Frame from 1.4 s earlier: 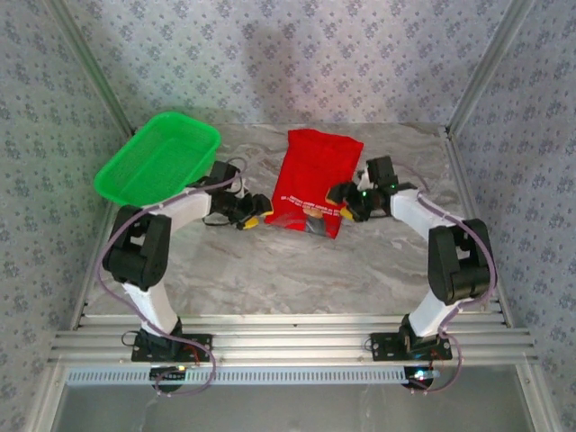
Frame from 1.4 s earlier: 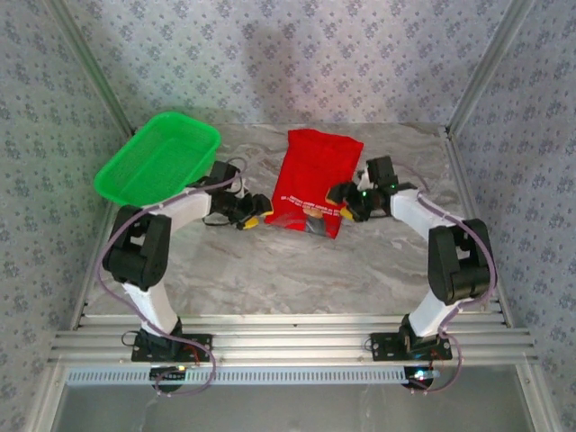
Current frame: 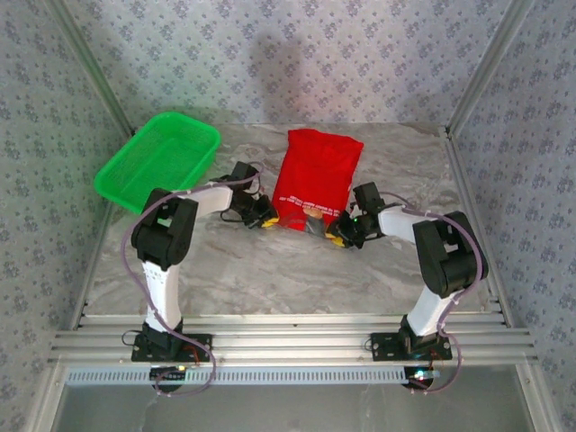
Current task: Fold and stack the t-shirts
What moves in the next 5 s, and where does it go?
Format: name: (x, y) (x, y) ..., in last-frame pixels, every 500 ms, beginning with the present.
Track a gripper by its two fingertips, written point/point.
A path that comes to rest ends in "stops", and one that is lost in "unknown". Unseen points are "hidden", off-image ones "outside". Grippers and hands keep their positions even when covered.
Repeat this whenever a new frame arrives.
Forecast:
red t-shirt with bear print: (314, 182) (306, 194) (303, 221) (302, 223) (303, 215) (305, 212) (308, 207) (311, 203) (311, 203) (309, 195) (309, 186)
robot's left gripper: (275, 222)/(277, 221) (272, 243)/(272, 242) (262, 276)/(262, 276) (264, 236)/(264, 236) (270, 197)/(270, 197) (280, 185)/(280, 185) (276, 164)/(287, 155) (255, 161)/(269, 151) (243, 185)/(257, 176) (231, 198)/(246, 189) (198, 218)/(217, 208)
robot's right gripper: (327, 235)/(332, 240) (335, 243)/(335, 243) (332, 288)/(333, 289) (332, 242)/(332, 242) (339, 207)/(339, 207) (346, 201)/(346, 201) (357, 191)/(366, 201) (341, 185)/(355, 196) (334, 200)/(350, 210) (323, 196)/(336, 203) (317, 171)/(335, 178)

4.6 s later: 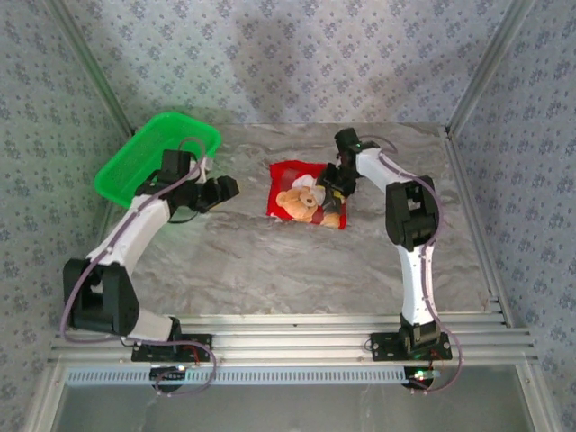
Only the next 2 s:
robot's left gripper: (223, 201)/(238, 191) (188, 219)/(209, 207) (149, 237)/(180, 224) (153, 225)/(183, 216) (164, 210)/(194, 206)
robot's right gripper: (321, 187)/(335, 194) (322, 168)/(343, 176) (414, 225)/(446, 240) (404, 220)/(434, 231) (389, 207)/(420, 211)

